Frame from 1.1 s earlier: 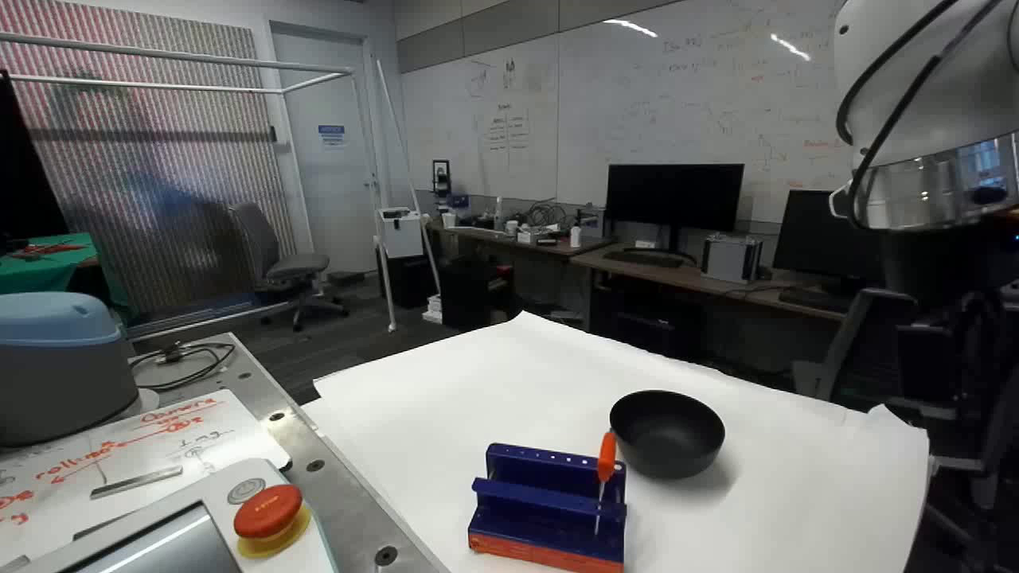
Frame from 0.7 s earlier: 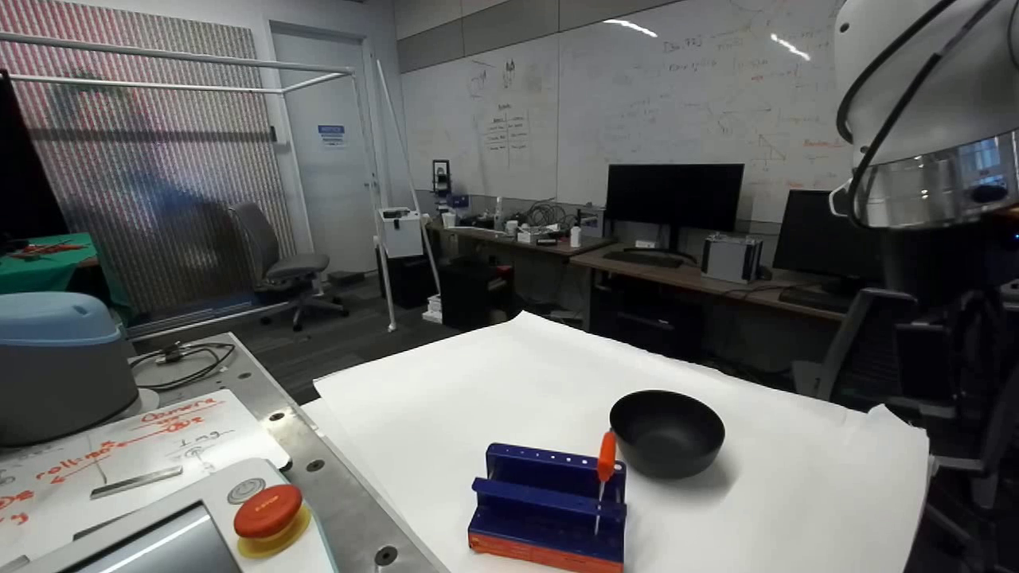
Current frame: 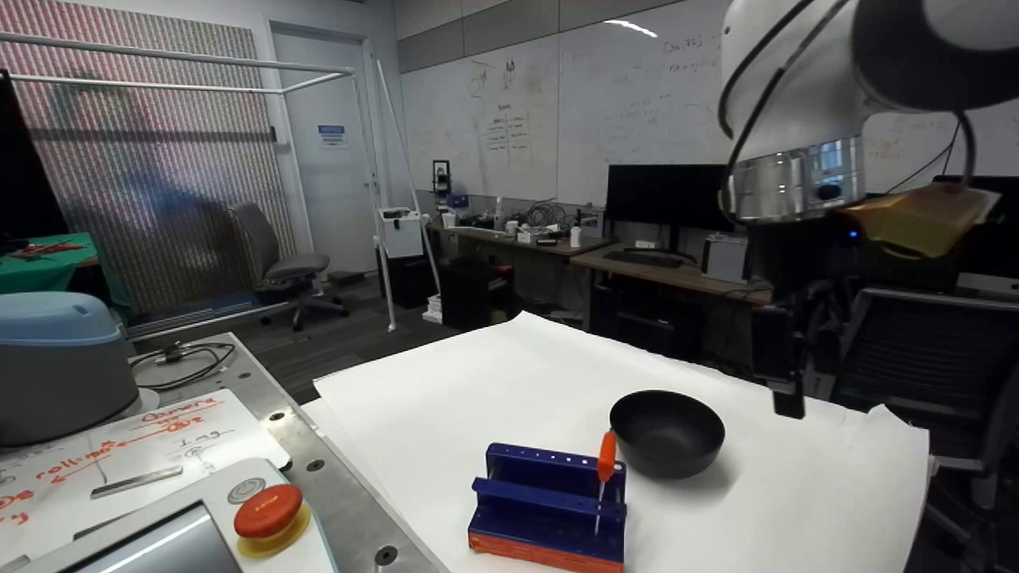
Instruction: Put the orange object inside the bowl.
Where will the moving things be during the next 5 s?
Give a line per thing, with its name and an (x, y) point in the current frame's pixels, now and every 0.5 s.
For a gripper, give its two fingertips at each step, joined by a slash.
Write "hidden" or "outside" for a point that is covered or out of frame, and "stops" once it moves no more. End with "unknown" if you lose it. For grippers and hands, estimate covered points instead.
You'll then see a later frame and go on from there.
orange-handled screwdriver: (605, 471) (605, 471) (605, 471) (604, 472) (603, 473) (605, 472) (605, 471) (605, 470) (597, 457) (609, 371) (664, 325)
gripper: (827, 374)/(793, 414) (694, 405)/(634, 430) (615, 435)/(546, 442) (618, 442)/(547, 443) (619, 444)/(547, 441) (622, 447)/(549, 441) (631, 452)/(557, 444) (618, 463)/(580, 459) (606, 450)/(590, 448) (618, 354)/(602, 351) (670, 317)/(655, 316)

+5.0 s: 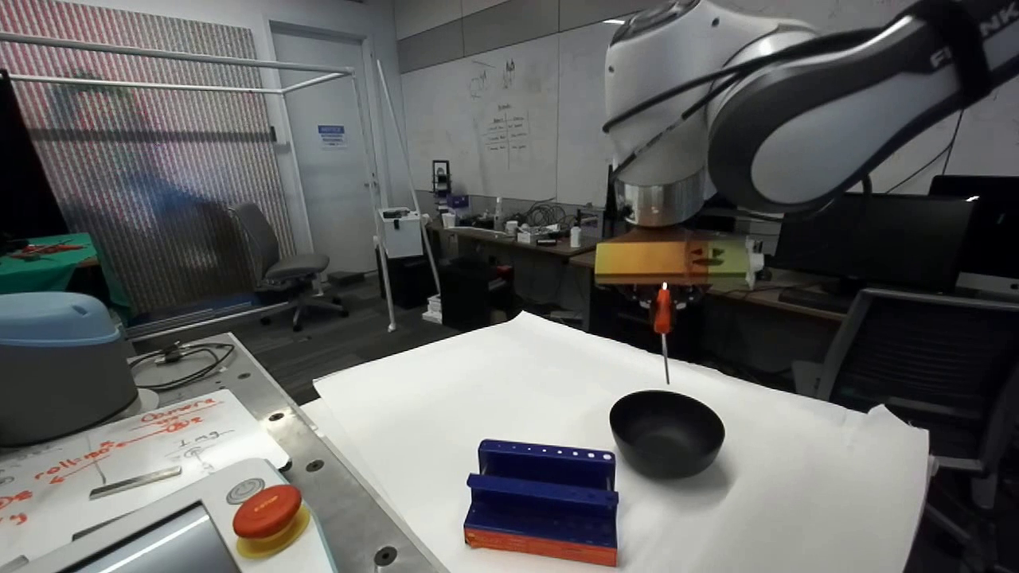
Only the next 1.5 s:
orange-handled screwdriver: (664, 325) (650, 365) (636, 405) (627, 431)
gripper: (670, 317)/(655, 316) (681, 371)/(667, 372) (670, 382)/(635, 387) (663, 376)/(601, 389)

